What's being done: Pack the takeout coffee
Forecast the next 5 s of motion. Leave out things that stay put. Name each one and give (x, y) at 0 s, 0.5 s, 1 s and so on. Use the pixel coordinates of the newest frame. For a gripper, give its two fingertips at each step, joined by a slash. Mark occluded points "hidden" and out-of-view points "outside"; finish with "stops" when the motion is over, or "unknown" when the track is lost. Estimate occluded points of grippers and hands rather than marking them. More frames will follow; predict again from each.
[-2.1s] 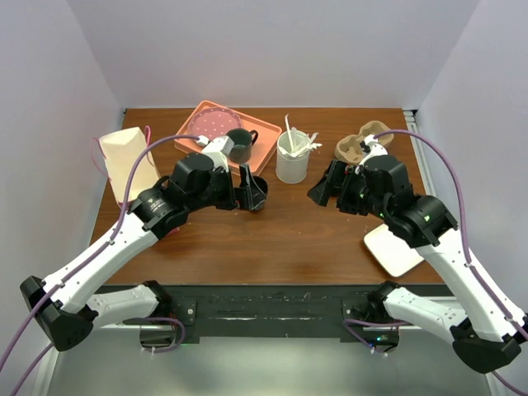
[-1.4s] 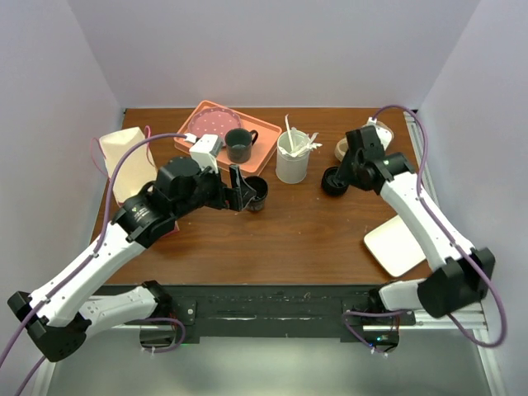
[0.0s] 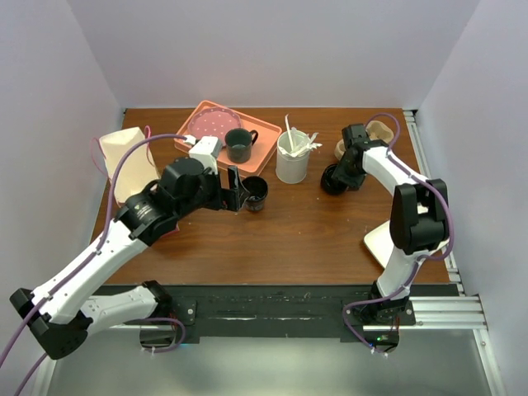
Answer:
robot's left gripper: (219, 188)/(247, 193) (225, 198)/(241, 199) (237, 193)/(244, 194) (239, 189)/(242, 189) (240, 187)/(242, 187) (242, 186)/(242, 186) (242, 183)/(242, 183) (241, 186)/(241, 186) (242, 186)/(242, 186) (244, 182)/(244, 182) (238, 181)/(238, 181)
robot's right gripper: (338, 184)/(348, 189) (342, 170)/(357, 176) (317, 175)/(332, 178) (314, 180)/(329, 183) stops

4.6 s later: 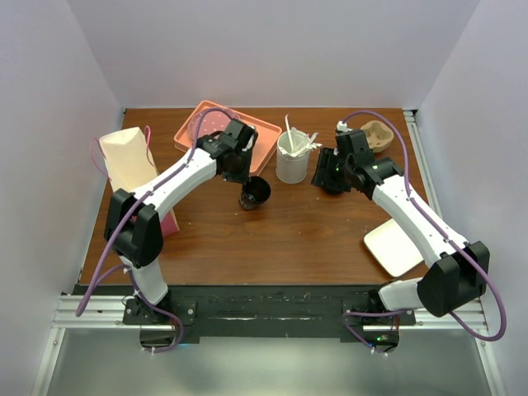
translucent dark plastic cup: (256, 191) (251, 191) (252, 191) (253, 192) (250, 180) (252, 170) (266, 176) (280, 206) (282, 228) (281, 232) (281, 233)
stack of dark plastic cups: (254, 194) (250, 194) (250, 195) (251, 196) (244, 192) (240, 191) (240, 191) hidden hidden hidden hidden
robot's left gripper: (244, 182)/(244, 182) (237, 182)/(237, 182) (243, 180)/(243, 180) (243, 183)/(243, 183) (238, 172)/(238, 172) (237, 159)/(237, 159) (249, 158)/(249, 158) (268, 212)/(268, 212) (270, 221)/(270, 221) (260, 216)/(270, 216) (237, 189)/(261, 193)
robot's right gripper: (312, 182)/(327, 185) (312, 182)/(327, 185) (308, 184)/(323, 186) (286, 193)/(301, 194) (278, 181)/(293, 180) (254, 167)/(269, 159) (279, 150)/(298, 151) (303, 162)/(323, 167) (307, 169)/(327, 173) (312, 170)/(333, 175) (337, 167)/(351, 172)

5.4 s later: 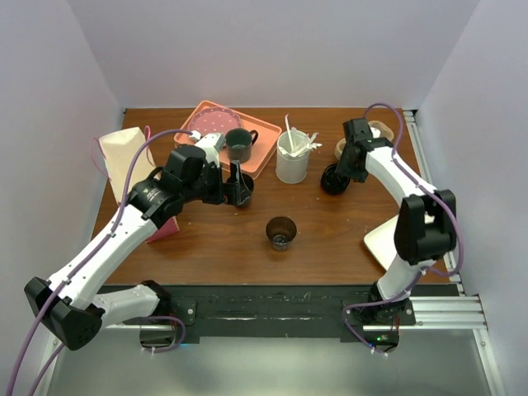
black cup lid: (334, 179) (334, 179) (334, 178) (333, 174) (335, 176) (325, 183) (303, 194) (292, 199) (289, 197) (280, 178) (278, 165)
robot's left gripper: (222, 190)/(248, 193) (216, 188)/(244, 192) (218, 188)/(246, 192) (220, 189)/(248, 192) (223, 182)/(250, 186) (236, 179)/(260, 182) (267, 186)/(285, 190) (278, 191)/(284, 192) (281, 195)/(284, 195) (265, 176)/(269, 175) (266, 166)/(269, 163)
robot's right gripper: (342, 176)/(353, 179) (344, 176)/(352, 177) (346, 174)/(350, 175) (348, 174)/(349, 174) (352, 169)/(353, 169) (338, 182)/(338, 182) (310, 199)/(310, 199) (303, 198)/(304, 198) (298, 189)/(309, 187) (277, 195)/(288, 178) (254, 210)/(263, 189)

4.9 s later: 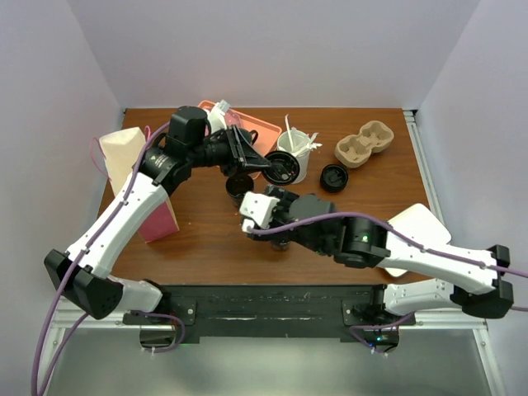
black cup lid: (280, 167) (271, 158) (266, 157) (262, 162) (258, 172) (254, 183) (254, 193) (257, 202) (261, 210) (262, 206) (265, 189)
robot's left gripper: (266, 167)/(269, 164) (264, 166)/(264, 165) (259, 165)/(259, 165) (255, 173)/(255, 172) (252, 177)/(252, 176) (245, 169)/(257, 160) (226, 150)/(244, 154) (236, 171)/(247, 198) (248, 189)/(250, 212) (251, 198)/(252, 206) (254, 185)/(256, 188)
robot's right gripper: (255, 215)/(263, 193) (262, 203)/(274, 182) (266, 210)/(277, 188) (263, 202)/(269, 180) (263, 194)/(263, 181) (256, 187)/(257, 185) (260, 191)/(262, 189) (273, 188)/(274, 187) (269, 209)/(269, 208) (268, 207)/(270, 196) (274, 187)/(291, 176)

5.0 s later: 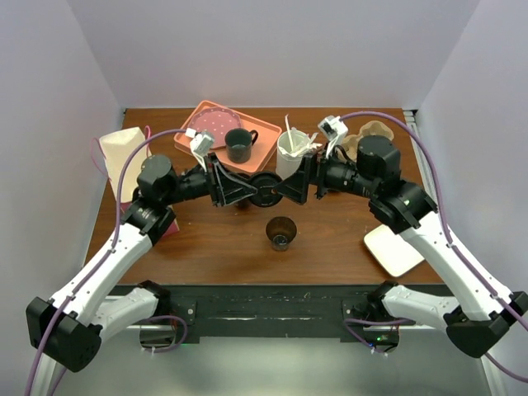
black cup lid: (265, 189) (267, 192) (269, 197) (276, 218) (279, 227) (280, 228) (281, 228) stops
robot's left gripper: (254, 185)/(256, 188) (255, 189)/(258, 190) (254, 188)/(260, 189) (250, 195)/(263, 199) (254, 213)/(267, 218) (253, 216)/(265, 222) (255, 218)/(267, 224) (257, 220)/(267, 225) (258, 222)/(268, 226) stops
robot's right gripper: (274, 187)/(291, 177) (272, 184)/(280, 182) (274, 186)/(279, 185) (283, 210)/(288, 209) (281, 221)/(286, 221) (281, 220)/(287, 220) (284, 218)/(289, 219) (285, 217)/(291, 217) (286, 217)/(293, 217) (290, 219)/(301, 220) (289, 218)/(301, 219)

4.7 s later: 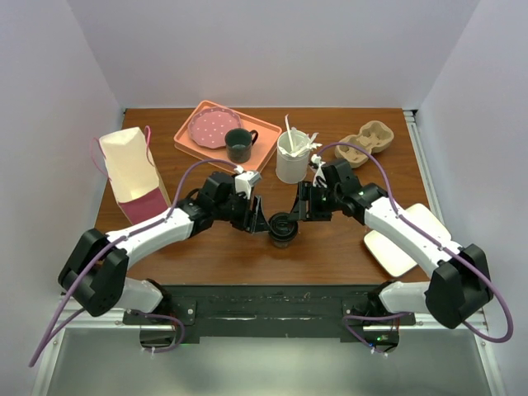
translucent dark plastic cup: (283, 230) (284, 230) (284, 229) (284, 229) (284, 228) (284, 225) (285, 221) (286, 218) (287, 218) (287, 219) (285, 224)
black cup lid: (283, 227) (284, 226) (285, 226) (284, 225) (284, 224) (284, 221) (285, 216) (286, 213) (287, 213) (287, 215) (285, 221)
robot's left gripper: (260, 224)/(270, 228) (262, 223)/(271, 227) (264, 213)/(276, 218) (269, 219)/(280, 224) (270, 220)/(279, 224) (269, 220)/(279, 224) (268, 207)/(280, 212) (267, 205)/(280, 211) (269, 198)/(282, 203) (264, 205)/(277, 209) (261, 207)/(275, 209)
robot's right gripper: (289, 218)/(302, 219) (291, 222)/(300, 223) (291, 224)/(300, 224) (291, 223)/(298, 223) (290, 223)/(295, 223) (291, 222)/(296, 223) (293, 217)/(305, 218) (292, 208)/(303, 208) (291, 203)/(302, 202) (287, 206)/(296, 204) (294, 219)/(301, 218)

